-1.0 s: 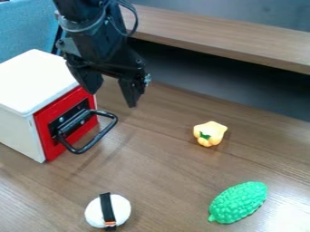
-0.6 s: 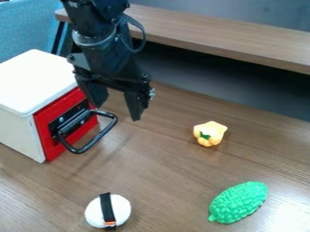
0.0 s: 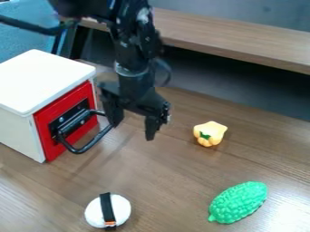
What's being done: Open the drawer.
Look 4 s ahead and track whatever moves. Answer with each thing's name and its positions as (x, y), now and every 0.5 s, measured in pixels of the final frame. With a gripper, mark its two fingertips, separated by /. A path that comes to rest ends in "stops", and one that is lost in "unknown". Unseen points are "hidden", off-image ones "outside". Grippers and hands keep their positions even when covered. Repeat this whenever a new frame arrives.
wooden drawer with red front and black handle: (45, 110) (45, 110) (45, 110) (46, 111) (50, 112) (66, 119) (82, 126) (90, 129) (92, 130)
black robot gripper: (116, 126)/(150, 140) (99, 121)/(131, 135) (85, 125)/(117, 138) (85, 142)/(115, 152) (101, 151)/(131, 162) (120, 158)/(150, 171) (138, 164)/(168, 180) (139, 156)/(171, 172) (129, 138)/(162, 154)

